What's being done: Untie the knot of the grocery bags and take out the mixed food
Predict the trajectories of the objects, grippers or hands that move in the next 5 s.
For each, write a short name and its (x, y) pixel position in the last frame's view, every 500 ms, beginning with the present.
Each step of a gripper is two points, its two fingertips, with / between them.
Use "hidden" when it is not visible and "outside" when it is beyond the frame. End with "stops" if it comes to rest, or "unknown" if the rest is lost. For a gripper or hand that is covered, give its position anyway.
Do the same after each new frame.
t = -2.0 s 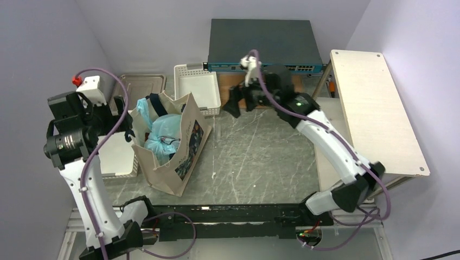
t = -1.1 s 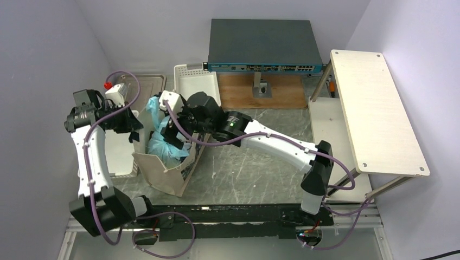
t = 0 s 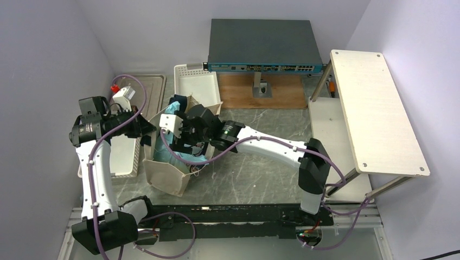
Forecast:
light blue plastic grocery bag: (176, 141) (178, 144) (190, 137) (205, 114) (218, 84) (234, 90) (253, 85) (258, 78) (261, 72) (274, 53) (263, 67)
beige canvas tote bag: (178, 147) (180, 147) (184, 148) (188, 150) (184, 146) (183, 145) (184, 145) (201, 146) (229, 145) (275, 138) (290, 150)
robot's left gripper: (156, 127)/(156, 127) (156, 128)/(156, 128) (168, 134)/(168, 134) (183, 141)/(183, 141) (158, 131)/(158, 131) (149, 136)/(157, 137) (171, 133)/(185, 140) (186, 137)/(189, 139) (233, 136)/(233, 136) (283, 125)/(283, 125) (255, 134)/(259, 141)
robot's right gripper: (175, 146)/(177, 126) (179, 154)/(178, 140) (196, 130)/(196, 130) (213, 114)/(213, 114) (236, 62)/(236, 61) (244, 83)/(244, 83) (265, 75)/(265, 75) (273, 66)/(273, 66) (272, 63)/(272, 63) (294, 34)/(294, 34) (282, 44)/(282, 44)

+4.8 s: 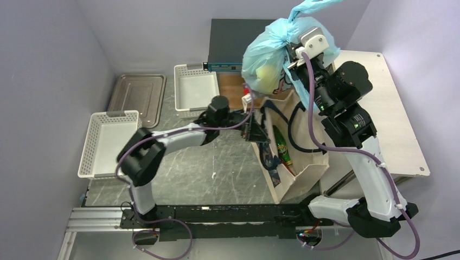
light blue plastic grocery bag: (277, 55) (232, 92) (203, 130) (226, 134) (230, 138) (200, 149) (205, 154) stops
robot's left gripper: (268, 136)/(271, 141) (193, 131)/(204, 142) (125, 123)/(144, 120) (121, 119)/(141, 119) (138, 122)/(155, 131) (157, 137)/(169, 151) (183, 139)/(188, 154) (195, 139)/(198, 149) (193, 145)/(193, 145) (169, 147)/(169, 147) (186, 138)/(188, 153)
robot's right gripper: (286, 42)/(286, 42) (252, 57)/(252, 57) (206, 126)/(206, 126) (243, 128)/(243, 128) (227, 130)/(227, 130) (205, 140)/(209, 134) (217, 136)/(224, 126) (212, 145)/(219, 135) (218, 144)/(218, 144) (238, 144)/(238, 144) (221, 145)/(226, 132)

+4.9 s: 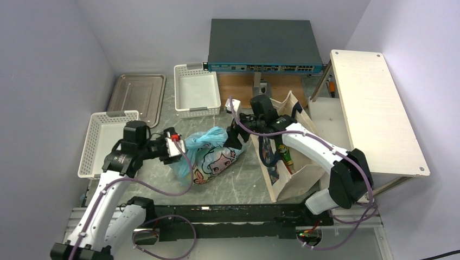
light blue plastic grocery bag: (207, 154) (205, 156) (204, 154) (203, 151) (205, 151) (204, 150) (203, 143) (200, 142) (201, 142) (202, 141) (207, 140)
robot's left gripper: (182, 136)/(185, 152) (196, 140)/(196, 146) (174, 135)/(174, 135) (161, 131)/(161, 131) (175, 135)/(175, 135) (166, 135)/(166, 135) (155, 133)/(166, 151) (188, 104)/(197, 120) (184, 113)/(184, 113) stops
robot's right gripper: (223, 145)/(228, 132) (215, 146)/(217, 141) (230, 129)/(230, 129) (244, 133)/(244, 133) (216, 134)/(221, 116) (215, 118)/(216, 118) (216, 102)/(216, 102) (211, 106)/(211, 106) (223, 105)/(225, 102) (214, 121)/(228, 105) (224, 118)/(239, 108)

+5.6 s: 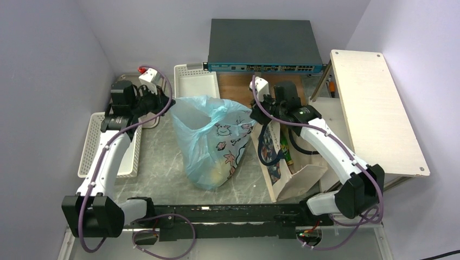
light blue plastic grocery bag: (211, 139) (211, 139) (211, 139) (210, 138) (210, 140) (211, 142) (211, 144) (209, 142) (206, 138) (203, 137) (202, 145)
robot's left gripper: (174, 101)/(175, 101) (171, 99)/(182, 118) (204, 110)/(213, 128) (213, 130)/(213, 130) (212, 133)/(212, 133) (209, 134)/(209, 137) (202, 129)/(201, 150) (180, 136)/(180, 136) (171, 135)/(171, 135) (167, 128)/(167, 128) (169, 162)/(168, 164)
robot's right gripper: (250, 116)/(253, 114) (244, 125)/(251, 108) (228, 125)/(233, 109) (229, 127)/(233, 110) (218, 146)/(216, 123) (213, 137)/(213, 137) (220, 136)/(220, 136) (236, 132)/(236, 132) (246, 130)/(246, 130) (244, 135)/(244, 135) (244, 158)/(244, 155)

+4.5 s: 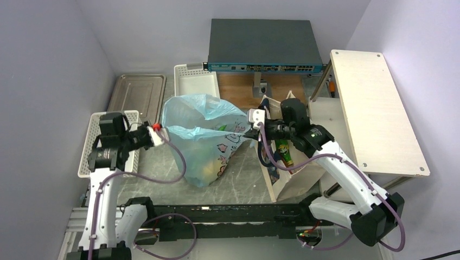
light blue plastic grocery bag: (203, 137) (202, 145) (203, 146) (203, 146) (204, 147) (204, 147) (203, 146) (201, 144) (202, 146) (201, 144) (205, 144)
robot's left gripper: (167, 129)/(167, 129) (169, 162)/(168, 165) (152, 122)/(160, 141) (173, 108)/(177, 130) (188, 104)/(191, 120) (198, 111)/(198, 111) (188, 113)/(188, 113) (182, 113)/(182, 113) (185, 113)/(185, 113) (183, 110)/(185, 107) (181, 116)/(185, 133)
robot's right gripper: (244, 135)/(244, 135) (244, 159)/(244, 154) (243, 144)/(245, 120) (228, 138)/(228, 116) (223, 123)/(223, 118) (224, 116)/(224, 116) (227, 128)/(227, 128) (232, 129)/(235, 118) (210, 132)/(210, 109) (209, 121)/(209, 121) (213, 117)/(213, 117)

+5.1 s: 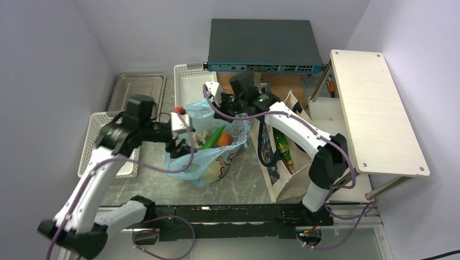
light blue plastic grocery bag: (207, 144) (208, 145) (205, 132) (203, 137) (202, 146) (205, 147) (205, 144) (202, 156) (206, 159) (208, 151) (207, 151)
robot's left gripper: (196, 131)/(198, 150) (197, 153)/(197, 153) (177, 129)/(177, 129) (172, 177)/(172, 177) (176, 158)/(172, 182) (165, 130)/(177, 152) (173, 125)/(173, 125) (166, 145)/(171, 160) (190, 149)/(189, 162) (209, 145)/(206, 155) (211, 150)/(210, 154)
robot's right gripper: (214, 118)/(214, 118) (219, 114)/(219, 114) (234, 111)/(234, 111) (237, 142)/(239, 140) (220, 140)/(222, 118) (206, 127)/(208, 116) (214, 125)/(214, 125) (217, 138)/(217, 138) (215, 142)/(215, 142) (221, 131)/(221, 131) (222, 129)/(222, 129)

